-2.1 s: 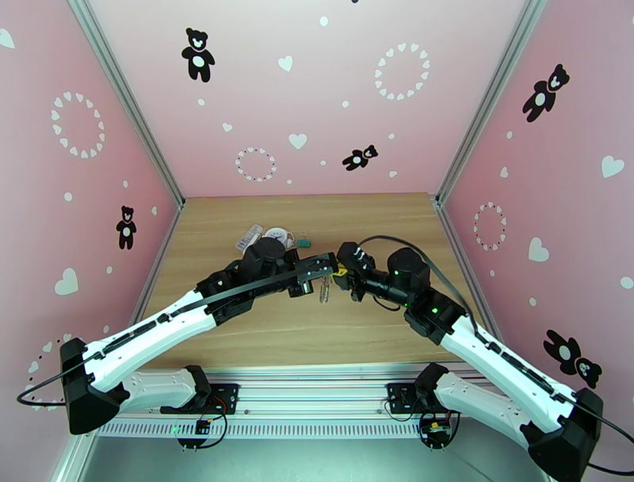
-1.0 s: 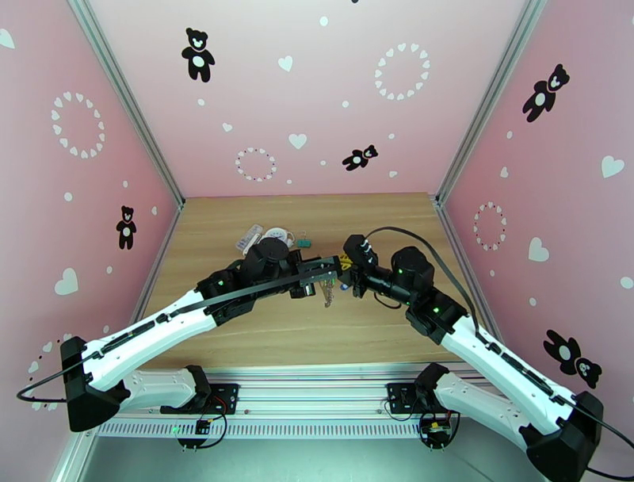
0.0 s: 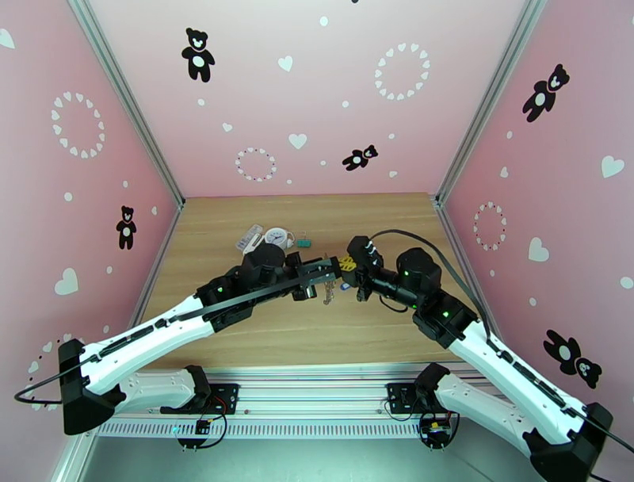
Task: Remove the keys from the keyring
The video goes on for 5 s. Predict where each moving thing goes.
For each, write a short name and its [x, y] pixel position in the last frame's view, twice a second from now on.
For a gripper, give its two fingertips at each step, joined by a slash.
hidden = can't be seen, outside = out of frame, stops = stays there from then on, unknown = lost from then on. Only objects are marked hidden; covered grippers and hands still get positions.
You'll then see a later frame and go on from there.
right gripper: [334, 265]/[334, 268] [334, 260]/[334, 265] [341, 257]/[340, 264] [345, 256]/[342, 265] [338, 257]/[336, 270] [336, 258]/[335, 271] [337, 260]/[336, 273] [340, 262]/[338, 276] [344, 264]/[340, 279] [339, 266]/[335, 285] [333, 268]/[329, 289]

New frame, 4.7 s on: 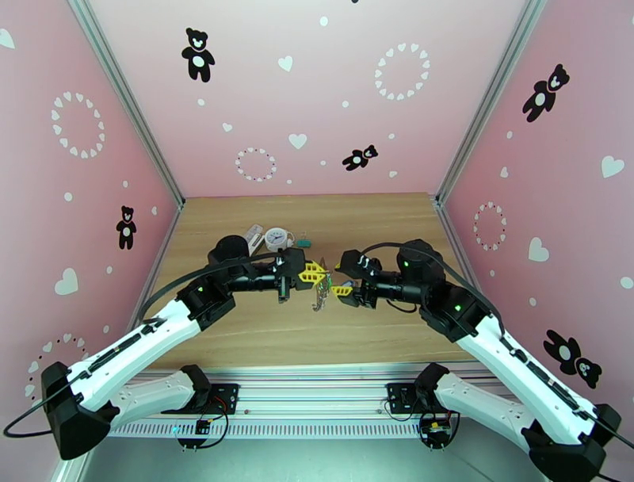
metal keyring plate with rings: [322, 284] [323, 288] [328, 290] [330, 287] [337, 284] [335, 286] [330, 287] [330, 288] [334, 297] stops
key with green tag: [328, 281] [331, 279] [337, 276] [341, 269] [343, 272] [342, 279] stops
left gripper: [326, 272]/[326, 275] [329, 271]/[329, 274] [329, 268]/[329, 271] [331, 265]/[331, 268] [320, 258]/[324, 274] [323, 271]/[332, 293] [329, 268]/[339, 284] [332, 263]/[340, 282] [333, 264]/[343, 287] [332, 267]/[342, 285] [332, 262]/[343, 285]
right gripper: [335, 269]/[331, 290] [332, 268]/[327, 288] [334, 270]/[334, 277] [337, 266]/[337, 269] [342, 267]/[342, 270] [339, 270]/[339, 273] stops

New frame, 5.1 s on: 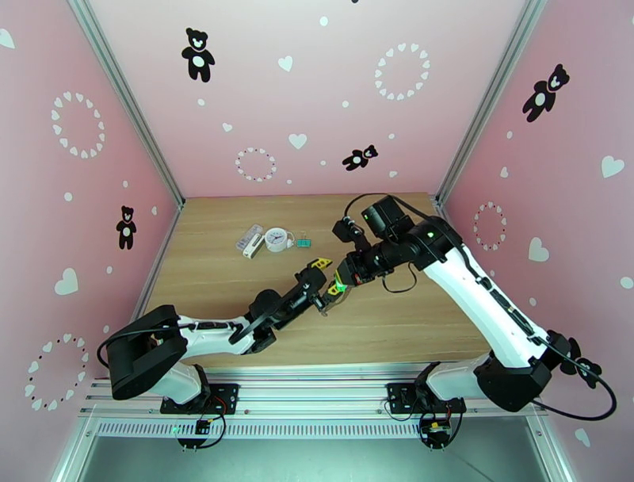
metal keyring plate with rings: [333, 295] [326, 287] [327, 287] [328, 286] [330, 287] [331, 288] [331, 288] [333, 286] [335, 285] stops
key with green tag: [340, 283] [342, 285] [342, 285] [343, 286] [344, 289] [348, 294] [349, 292] [350, 290] [351, 289] [352, 287] [354, 284]
left gripper: [332, 261]/[343, 286] [335, 264]/[341, 281] [339, 269]/[341, 277] [341, 271]/[343, 277] [343, 274]/[345, 279] [345, 278]/[346, 283] [345, 278]/[346, 283] [347, 277]/[348, 281] [349, 276]/[350, 280] stops
right gripper: [336, 273]/[336, 276] [339, 274]/[339, 277] [339, 274]/[339, 277] [343, 275]/[343, 281] [349, 278]/[348, 290] [343, 279]/[343, 290] [344, 278]/[345, 283] [348, 279]/[348, 283] stops

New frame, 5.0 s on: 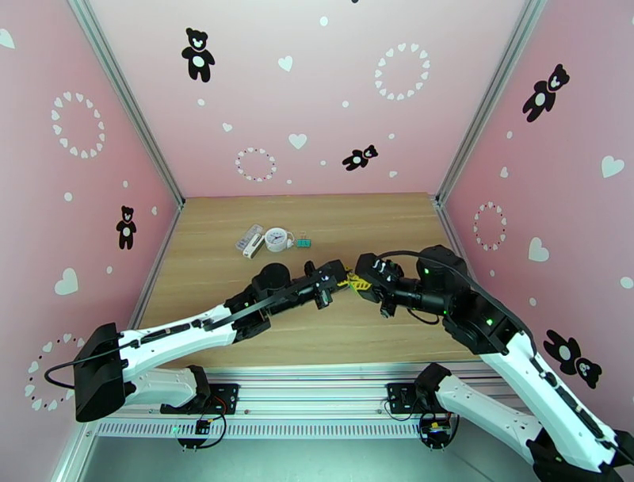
key with green tag: [354, 284] [353, 275] [351, 273] [351, 270] [350, 274] stops
left gripper: [351, 273]/[352, 278] [350, 267]/[351, 273] [349, 267]/[351, 273] [349, 266]/[351, 272] [347, 265]/[349, 269] [345, 264]/[349, 274] [342, 263]/[350, 279] [337, 260]/[346, 278] [333, 257]/[341, 275] [342, 265]/[345, 279] [341, 266]/[343, 277]
right gripper: [349, 278]/[349, 282] [348, 267]/[351, 286] [346, 264]/[348, 275] [346, 265]/[347, 271] stops

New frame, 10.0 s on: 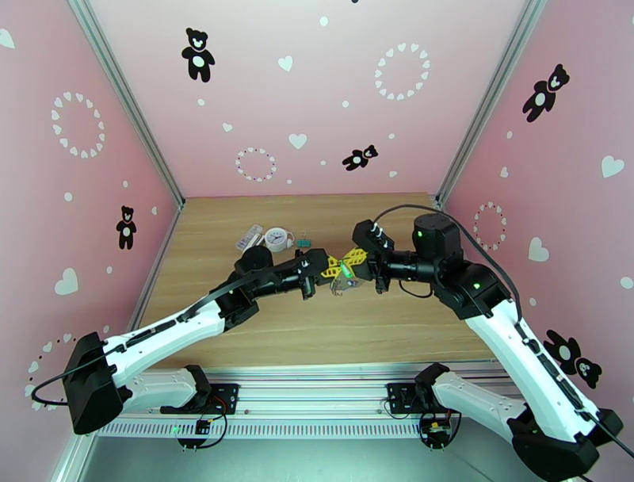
left gripper: [341, 263]/[342, 268] [343, 255]/[343, 258] [333, 252]/[337, 265] [328, 255]/[333, 274] [332, 258]/[336, 277] [336, 258]/[340, 273] stops

